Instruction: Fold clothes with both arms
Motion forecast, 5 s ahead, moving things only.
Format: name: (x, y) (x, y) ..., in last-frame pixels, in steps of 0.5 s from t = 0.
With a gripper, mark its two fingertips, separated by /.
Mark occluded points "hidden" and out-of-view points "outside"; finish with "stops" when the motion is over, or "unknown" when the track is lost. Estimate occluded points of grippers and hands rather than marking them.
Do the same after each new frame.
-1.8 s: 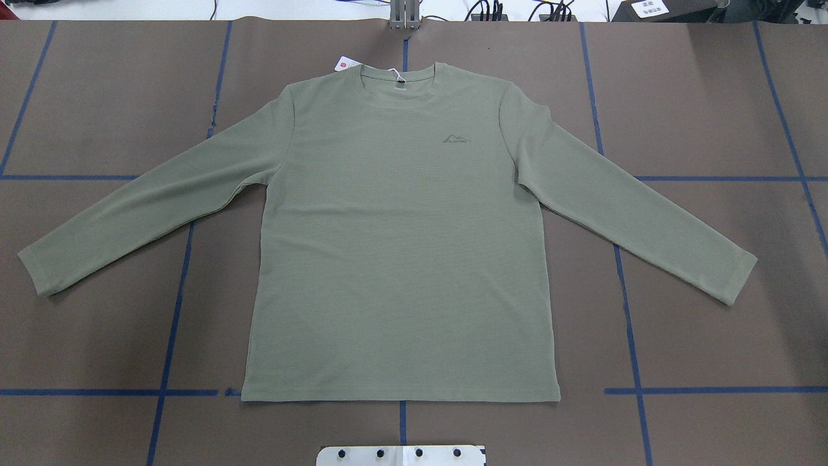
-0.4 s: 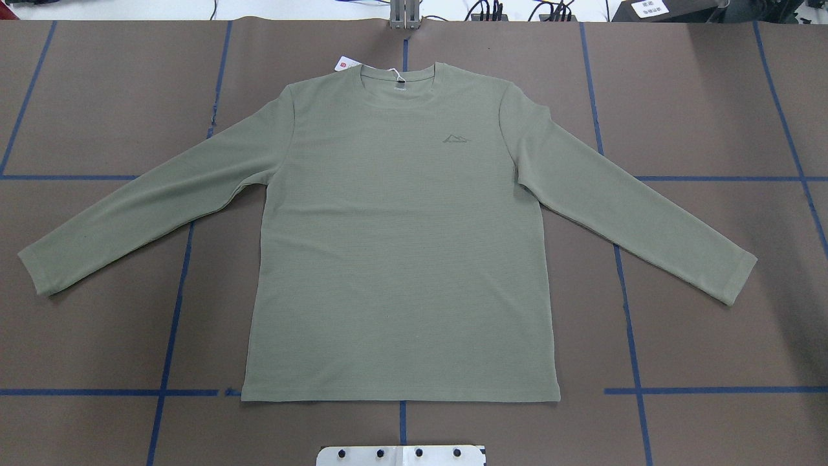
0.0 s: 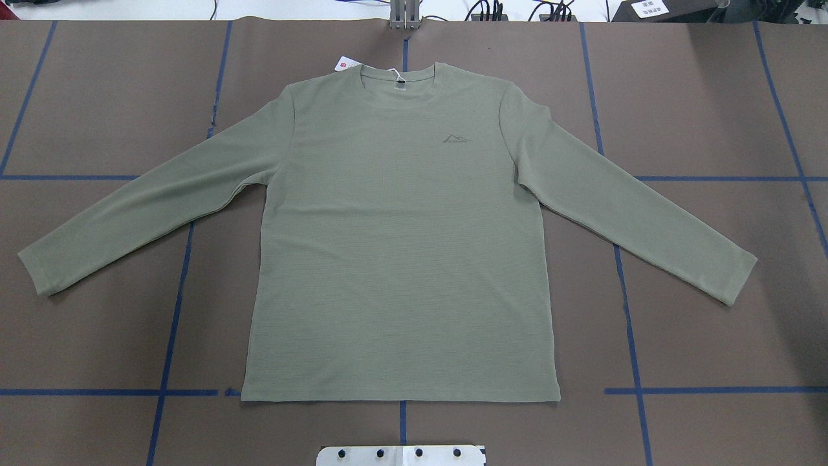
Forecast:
robot's right gripper: outside (763, 203)/(806, 211) (736, 240)/(768, 251) (728, 252)/(759, 261) (729, 256)/(762, 263) (730, 257)/(762, 263) (729, 256)/(760, 261) (736, 255)/(751, 258) (747, 247)/(748, 247) (756, 215)/(756, 215) (703, 159)/(703, 159)

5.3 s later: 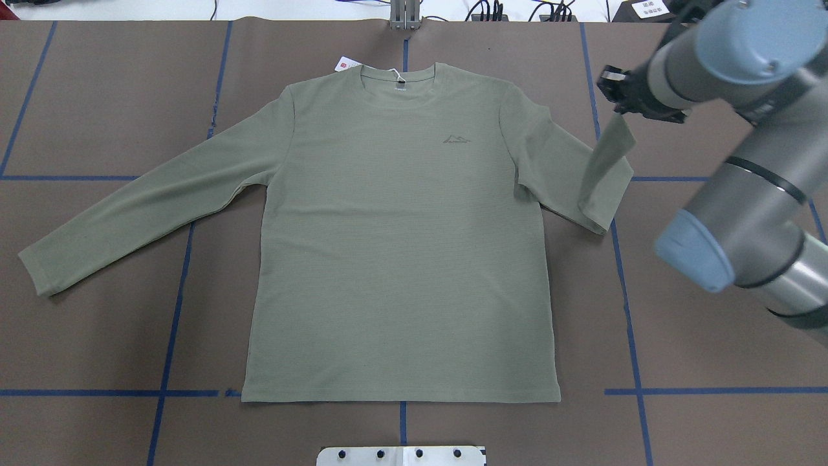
green long-sleeve shirt: (382, 228) (372, 229) (368, 231) stops
robot's left gripper: outside outside outside outside outside outside outside outside outside/(28, 236) (9, 264)/(48, 290) (26, 283)/(58, 306)
robot's right gripper: (620, 107)/(620, 108) (474, 38)/(475, 38) (364, 55)/(365, 56) (304, 94)/(304, 94) (291, 95)/(295, 97) (260, 73)/(301, 91) (336, 33)/(391, 47) (542, 8)/(603, 6) (754, 28)/(812, 16) (809, 59)/outside (817, 70)/outside

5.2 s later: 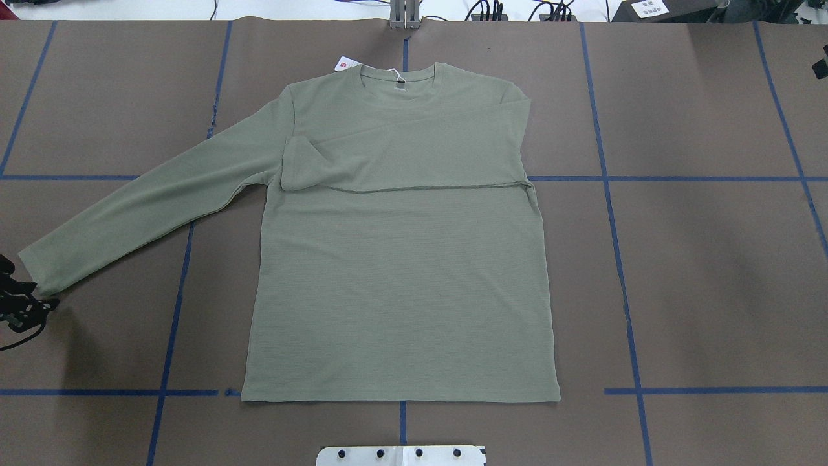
green long-sleeve shirt: (365, 232) (366, 232) (368, 232) (380, 233) (391, 234) (396, 236) (401, 237) stops
robot's left gripper: (30, 285)/(59, 307) (43, 293)/(51, 299) (59, 271)/(59, 271) (108, 195)/(109, 195) (242, 111)/(242, 111) (399, 84)/(400, 84) (477, 159)/(478, 159) (490, 196)/(491, 196) (491, 197)/(504, 200) (421, 168)/(466, 178) (294, 126)/(337, 145)
robot's right gripper: (819, 74)/outside (822, 78)/outside outside outside outside outside outside outside outside (814, 112)/outside (642, 112)/(694, 103)

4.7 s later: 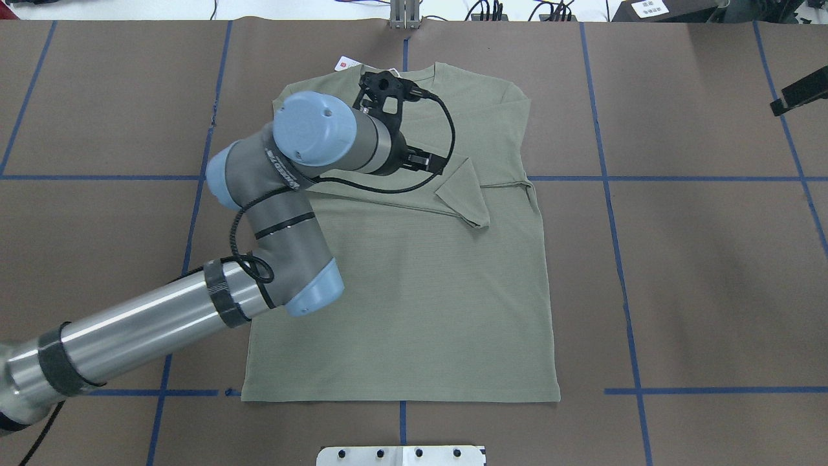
robot's left gripper: (387, 152)/(432, 165) (254, 115)/(297, 137) (137, 95)/(176, 126) (110, 102)/(148, 133) stops
robot's right gripper: (771, 110)/(822, 96) (590, 117)/(642, 109) (459, 136)/(504, 133) (429, 168)/(464, 164) (430, 184)/(456, 180) (429, 183)/(453, 178) (435, 185)/(454, 181) (445, 181)/(446, 181) (481, 166)/(482, 166) (514, 165)/(515, 165) (521, 162)/(522, 162)

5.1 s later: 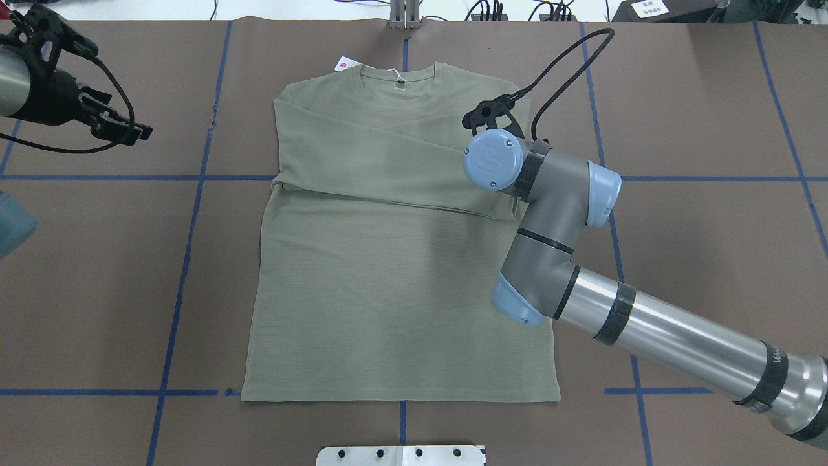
robot's left gripper: (111, 101)/(149, 133) (112, 101)/(151, 131) (114, 126)/(158, 137) (141, 211)/(180, 209) (194, 308)/(234, 300) (220, 358)/(263, 350) (236, 379)/(277, 372) (240, 386)/(277, 380) (245, 386)/(276, 381) (260, 383)/(261, 382) (264, 378)/(265, 378)
robot's right gripper: (521, 162)/(521, 161) (491, 156)/(521, 145) (476, 167)/(524, 170) (509, 244)/(555, 261) (537, 308)/(581, 326) (541, 315)/(585, 333) (540, 315)/(583, 333) (539, 315)/(582, 333) (539, 315)/(582, 333) (538, 317)/(581, 335) (536, 322)/(574, 343)

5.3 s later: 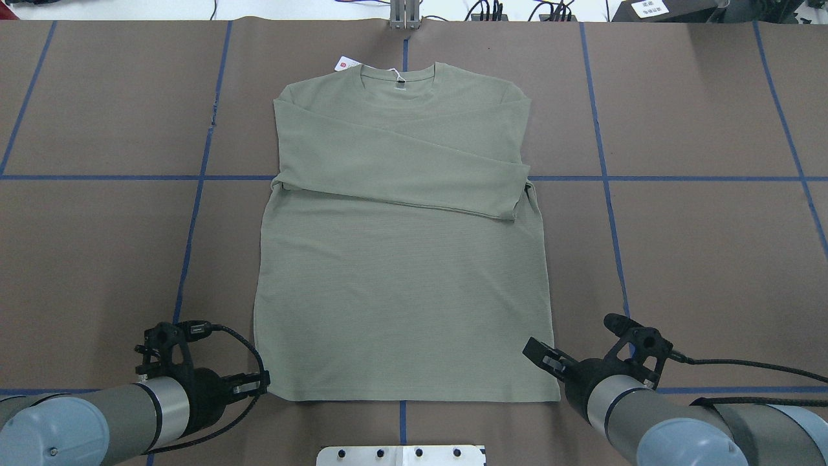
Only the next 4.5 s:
green long-sleeve shirt: (404, 238) (404, 238) (404, 238) (404, 238) (404, 238) (404, 238) (407, 243) (408, 241) (407, 230) (405, 218)
robot's left gripper: (267, 376)/(268, 376) (271, 375)/(272, 375) (271, 375)/(272, 375) (272, 375)/(273, 375) (272, 375)/(273, 375) (272, 375)/(273, 375) (271, 376)/(272, 376) (228, 383)/(230, 383) (234, 353)/(235, 353) (255, 206)/(257, 206)
robot's right gripper: (532, 343)/(571, 365) (534, 361)/(574, 380) (533, 373)/(569, 389) (534, 378)/(565, 391) (537, 379)/(566, 392) (536, 381)/(553, 389) (548, 382)/(549, 383) (587, 404)/(589, 406) (590, 371)/(593, 372) (551, 246)/(553, 247)

